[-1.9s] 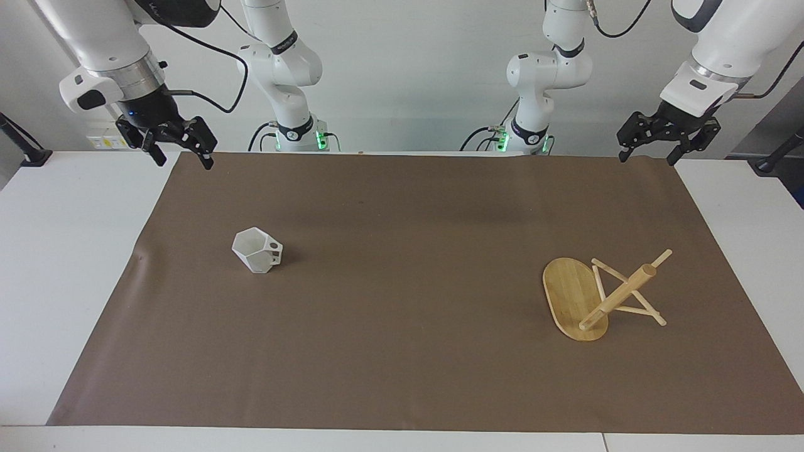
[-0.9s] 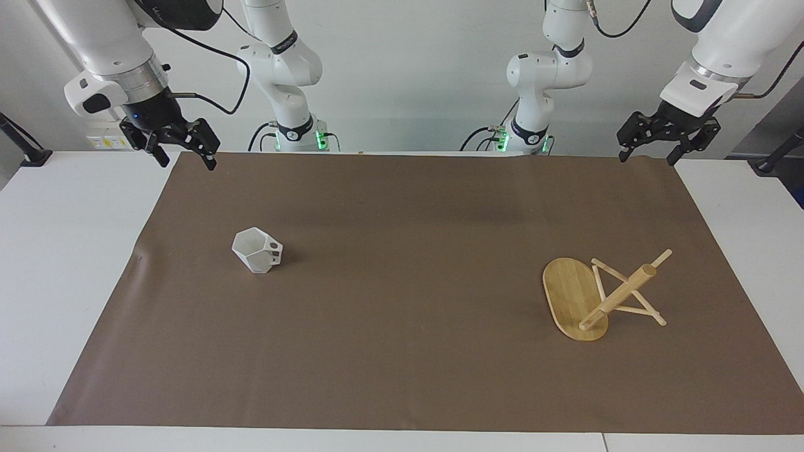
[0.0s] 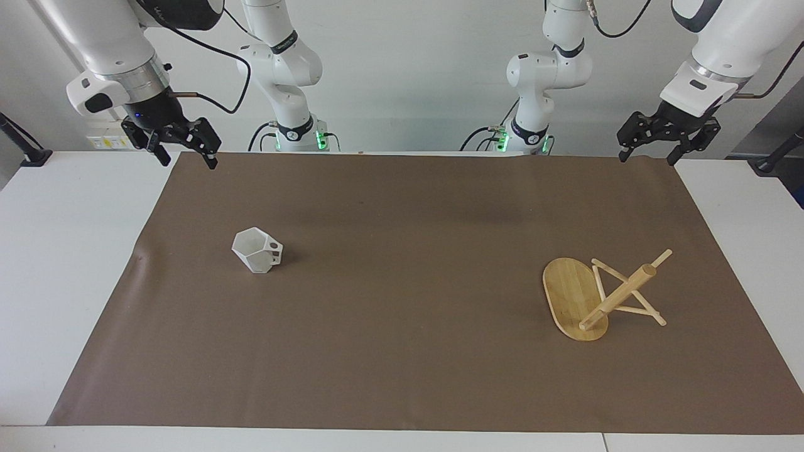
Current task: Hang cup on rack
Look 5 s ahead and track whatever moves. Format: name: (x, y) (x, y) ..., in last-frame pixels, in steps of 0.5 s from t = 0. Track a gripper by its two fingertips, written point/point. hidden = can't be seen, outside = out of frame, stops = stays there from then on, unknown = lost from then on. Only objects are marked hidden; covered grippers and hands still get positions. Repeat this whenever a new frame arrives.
robot's right gripper: (169, 163)/(212, 166) (175, 166)/(218, 169) (193, 186)/(233, 187) (196, 206)/(236, 206) (201, 228)/(239, 228) (208, 239)/(244, 240) (212, 244)/(247, 245) (213, 246)/(248, 247) (214, 245)/(248, 248) (219, 246)/(252, 248) (224, 247)/(249, 250)

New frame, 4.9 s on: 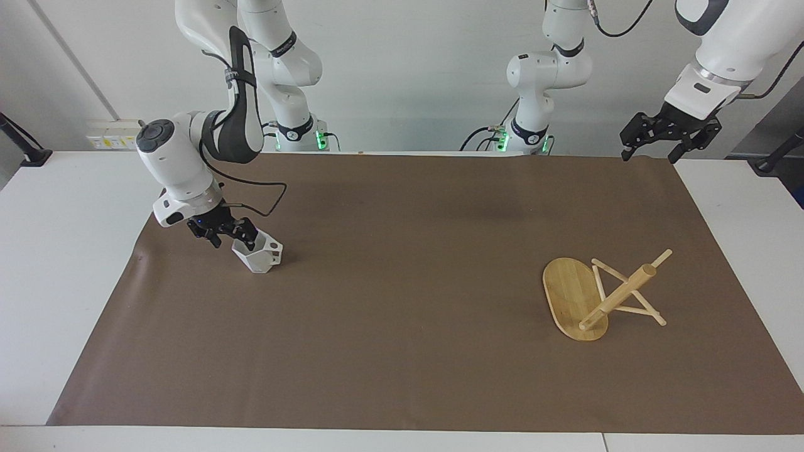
white faceted cup: (258, 250) (258, 250) (257, 251) (261, 248) (312, 231) (381, 212) (457, 175) (497, 148) (506, 141) stops
robot's left gripper: (627, 157)/(670, 159) (626, 157)/(669, 159) (625, 159)/(667, 157) (614, 166)/(637, 150) (600, 167)/(607, 143) (590, 171)/(586, 146) (577, 188)/(562, 160) (562, 194)/(542, 166) (542, 189)/(527, 161) (540, 177)/(526, 148) (530, 171)/(517, 142)
robot's right gripper: (222, 247)/(251, 249) (235, 250)/(240, 250) (236, 250)/(238, 250) (237, 241)/(239, 242) (302, 229)/(304, 228) (378, 208)/(380, 207) (441, 178)/(443, 177) (474, 154)/(476, 152) (479, 149)/(480, 148) stops

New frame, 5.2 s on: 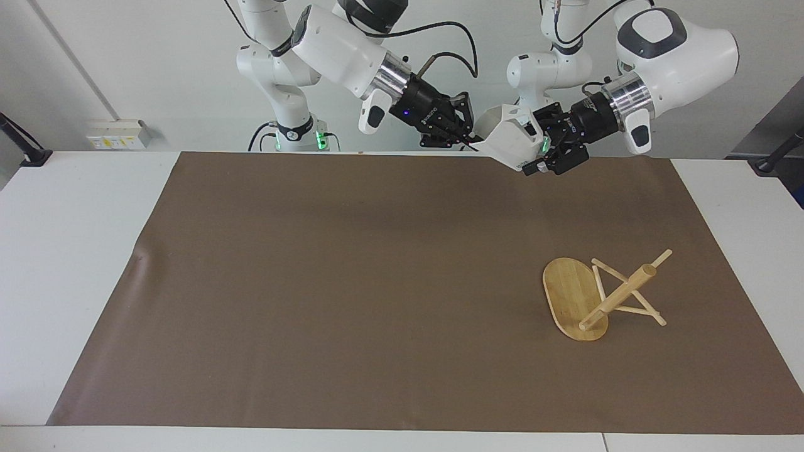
white faceted cup: (507, 139) (507, 139) (506, 138) (506, 138) (505, 139) (511, 155) (528, 192) (533, 207) (553, 258) (564, 269) (570, 274)
robot's left gripper: (525, 169)/(513, 140) (524, 167)/(511, 137) (519, 164)/(509, 141) (518, 163)/(509, 140) (519, 163)/(509, 141) (526, 176)/(515, 154) (549, 201)/(529, 176) (567, 230)/(539, 209) (572, 255)/(542, 238) (584, 268)/(552, 253) (587, 272)/(556, 259)
robot's right gripper: (480, 148)/(482, 147) (480, 148)/(482, 147) (480, 148)/(481, 147) (472, 154)/(488, 140) (457, 165)/(477, 150) (397, 176)/(430, 155) (306, 196)/(345, 189) (214, 200)/(254, 206) (177, 192)/(219, 199) (170, 166)/(214, 173) (162, 159)/(207, 167)

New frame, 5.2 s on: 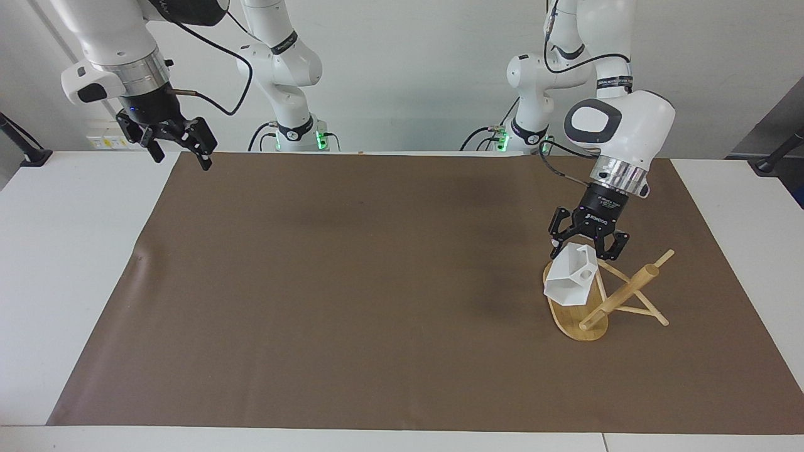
white faceted cup: (570, 275) (575, 275) (576, 276) (569, 275) (567, 275) (570, 275) (574, 274) (581, 270) (592, 271) (597, 284) (598, 291)
robot's left gripper: (588, 272)/(556, 259) (590, 272)/(559, 259) (594, 272)/(562, 260) (583, 272)/(552, 258) (576, 271)/(545, 258) (583, 270)/(553, 258) (583, 268)/(554, 257) (591, 265)/(562, 254) (603, 265)/(575, 257) (608, 266)/(580, 257) (610, 264)/(570, 251)

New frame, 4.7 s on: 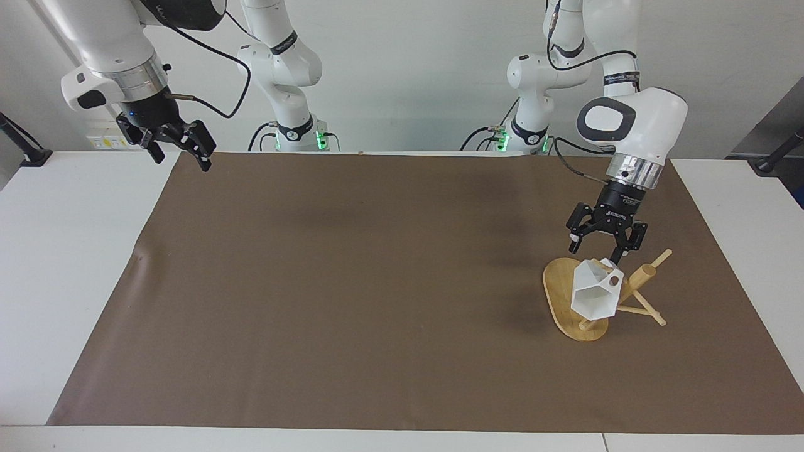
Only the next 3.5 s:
robot's left gripper: (611, 265)/(577, 255) (605, 262)/(564, 245) (596, 233)/(569, 208) (617, 202)/(604, 179) (613, 185)/(637, 173) (611, 167)/(650, 163) (615, 174)/(658, 172) (606, 173)/(648, 174)

